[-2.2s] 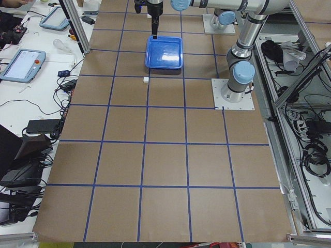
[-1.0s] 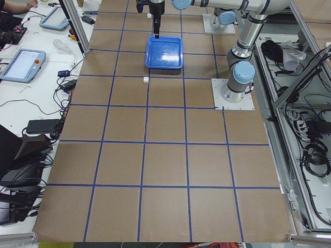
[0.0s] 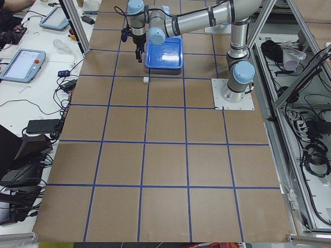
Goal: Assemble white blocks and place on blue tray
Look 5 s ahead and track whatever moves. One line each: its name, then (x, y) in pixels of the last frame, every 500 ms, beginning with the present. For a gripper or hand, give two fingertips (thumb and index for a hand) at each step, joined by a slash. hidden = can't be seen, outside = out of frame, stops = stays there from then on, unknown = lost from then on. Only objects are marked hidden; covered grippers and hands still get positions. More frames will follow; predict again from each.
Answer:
white block: (146, 80) (146, 80) (146, 80) (146, 78) (148, 69) (149, 60) (151, 52) (157, 51) (160, 51) stops
human hand: (29, 5)/(34, 2) (28, 8)/(32, 6) (28, 10)/(31, 8) stops
robot's left gripper: (141, 63)/(143, 53) (143, 77)/(145, 67) (145, 83)/(147, 73) (148, 83)/(148, 78) (143, 77)/(143, 73) (146, 61)/(146, 57) (155, 53)/(155, 50) (159, 52)/(159, 49) (161, 54)/(161, 51) stops
robot's right gripper: outside outside outside outside outside outside (158, 2)/outside (157, 11)/(147, 10) (156, 15)/(146, 14) (154, 17)/(146, 16) (152, 17)/(148, 17)

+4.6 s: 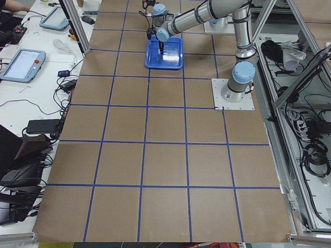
robot's left gripper: (162, 55)/(162, 52) (161, 55)/(161, 49) (151, 55)/(151, 47) (152, 58)/(152, 49) (157, 60)/(157, 52) (161, 61)/(161, 60) (163, 60)/(163, 60) (165, 60)/(165, 60) stops
robot's right gripper: (154, 17)/(146, 16) (152, 16)/(148, 16) (150, 13)/(146, 12) (151, 22)/(147, 22) (154, 30)/(149, 31) (155, 38)/(151, 38) (160, 44)/(155, 44) (161, 48)/(157, 48) (162, 48)/(158, 48) stops

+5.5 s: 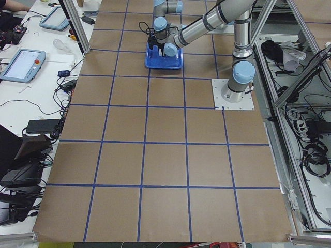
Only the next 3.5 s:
robot's left gripper: (165, 57)/(165, 57) (164, 56)/(164, 56) (163, 56)/(163, 56) (163, 55)/(163, 55) (158, 54)/(158, 54) (152, 48)/(152, 48) (151, 46)/(151, 46) (152, 48)/(152, 39)
robot's right gripper: (163, 52)/(159, 52) (166, 50)/(156, 51) (164, 43)/(153, 42) (168, 24)/(156, 22) (165, 1)/outside outside outside outside

